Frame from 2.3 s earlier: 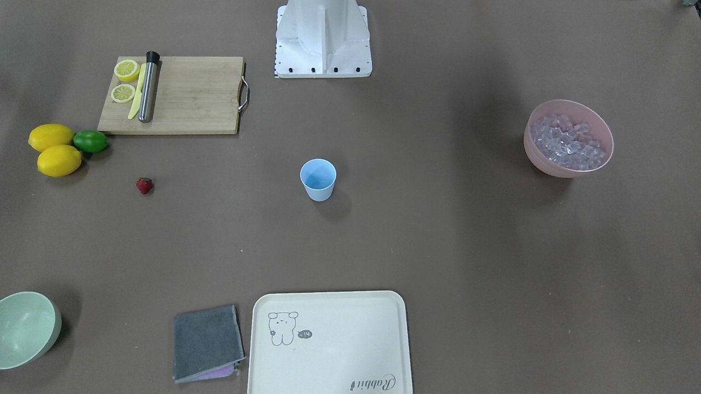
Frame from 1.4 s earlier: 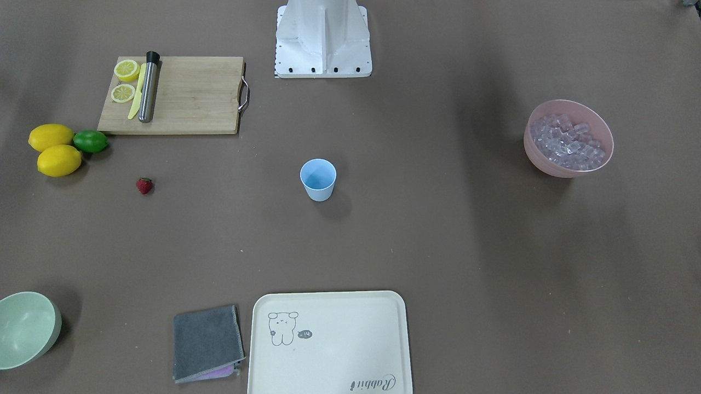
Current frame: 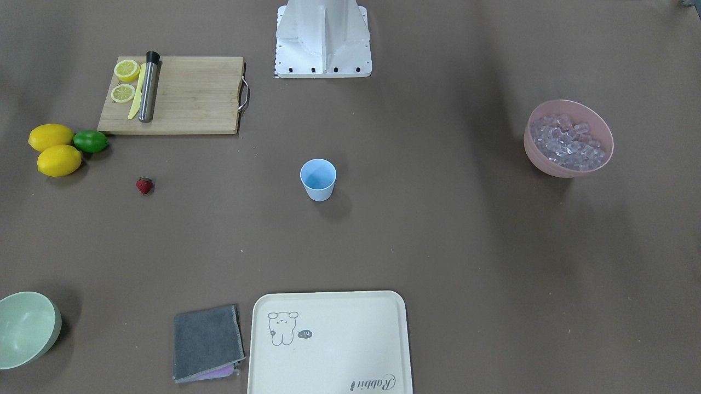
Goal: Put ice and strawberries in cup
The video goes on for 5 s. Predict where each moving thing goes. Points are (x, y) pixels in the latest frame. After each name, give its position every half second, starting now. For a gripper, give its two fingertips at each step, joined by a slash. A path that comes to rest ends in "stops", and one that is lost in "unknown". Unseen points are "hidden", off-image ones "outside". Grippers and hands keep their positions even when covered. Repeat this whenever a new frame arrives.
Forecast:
robot's left gripper: outside outside outside outside outside/(699, 103) outside/(684, 105) (680, 130)/(641, 110) (633, 139)/(601, 117) (614, 144)/(583, 125) (594, 147)/(569, 131) (589, 150)/(567, 136)

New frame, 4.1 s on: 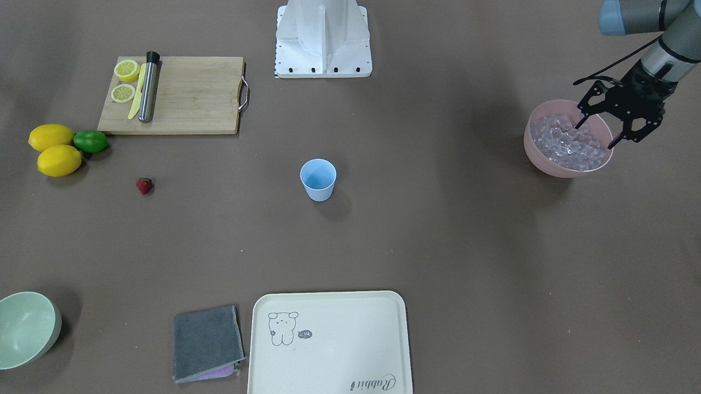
clear ice cube: (570, 147) (570, 147) (570, 147) (570, 147) (570, 147) (570, 147) (572, 144) (569, 143) (520, 145) (440, 147) (374, 151)
robot's left gripper: (608, 147)/(577, 128) (591, 147)/(567, 132) (588, 151)/(566, 138) (587, 156)/(566, 142) (583, 155)/(563, 143) (576, 152)/(564, 144) (574, 148)/(566, 143) (579, 142)/(571, 137) (537, 152)/(528, 147) (447, 153)/(438, 148) (371, 156)/(361, 152)

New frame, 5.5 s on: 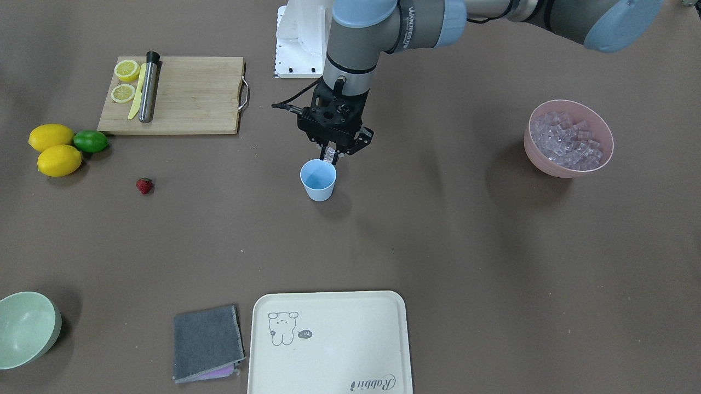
clear ice cube: (329, 156) (325, 171) (321, 184) stops
robot's left gripper: (333, 164)/(324, 160) (323, 178)/(314, 175) (330, 184)/(312, 178) (397, 192)/(357, 177) (502, 207)/(463, 186) (596, 181)/(553, 162) (644, 149)/(603, 134) (619, 144)/(588, 127) (594, 140)/(572, 125) stops

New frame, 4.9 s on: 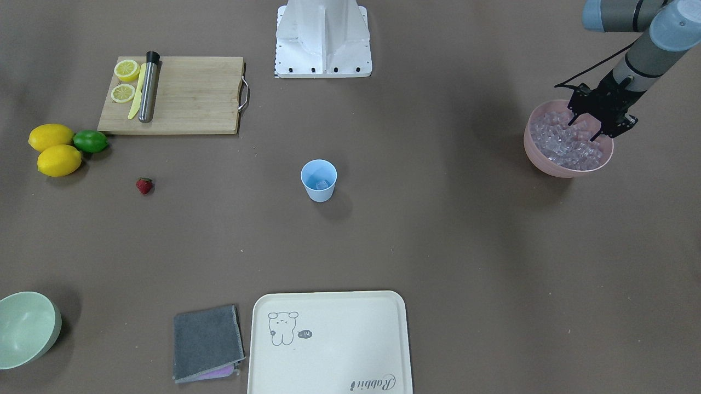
clear ice cube: (580, 129) (580, 129) (580, 129) (580, 129) (580, 127) (580, 126) (521, 149) (455, 168) (402, 172) (348, 176) (316, 179)
robot's left gripper: (591, 139)/(571, 124) (587, 137)/(569, 124) (590, 134)/(573, 122) (588, 132)/(575, 123) (579, 127)/(572, 122) (583, 127)/(576, 121) (561, 151)/(553, 146) (429, 172)/(420, 168) (359, 163)/(349, 160) (323, 170)/(313, 167) (323, 178)/(307, 172)

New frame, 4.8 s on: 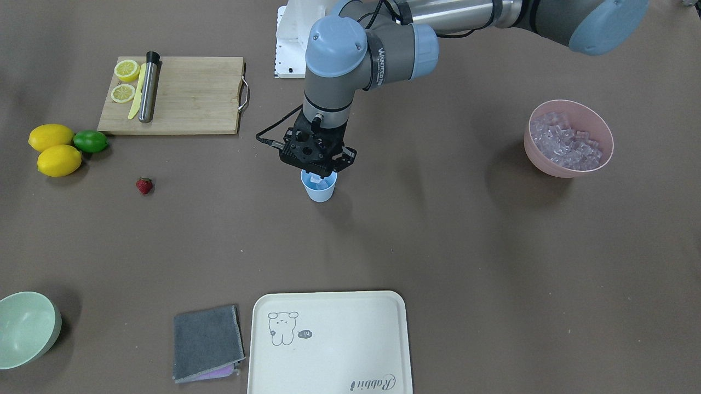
robot's left gripper: (321, 176)/(311, 172) (336, 179)/(298, 165) (396, 187)/(357, 170) (482, 186)/(444, 168) (567, 160)/(528, 147) (601, 147)/(563, 135) (617, 133)/(580, 128) (602, 129)/(568, 125) (585, 129)/(552, 123) (574, 127)/(543, 120) (576, 123)/(550, 117)

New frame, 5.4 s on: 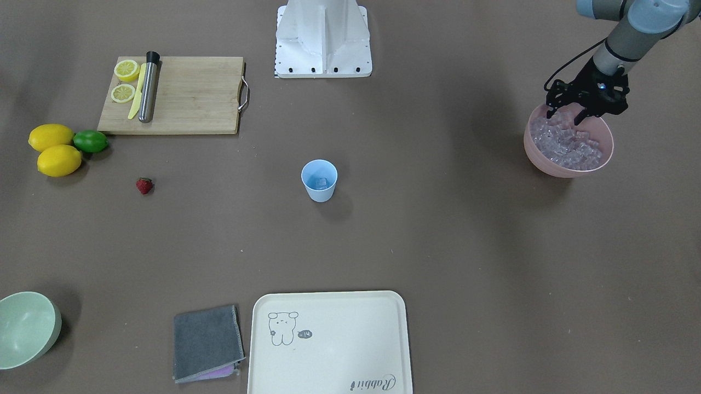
clump of clear ice: (559, 121) (559, 121) (559, 120) (561, 122) (563, 126) (564, 129) (565, 129) (564, 133) (562, 139) (530, 151) (476, 159)
robot's left gripper: (574, 123)/(548, 117) (572, 124)/(549, 118) (569, 123)/(550, 119) (564, 120)/(546, 114) (568, 126)/(550, 120) (572, 134)/(552, 128) (572, 135)/(553, 129) (574, 137)/(554, 131) (570, 146)/(549, 140) (545, 159)/(524, 152) (479, 168)/(456, 162)

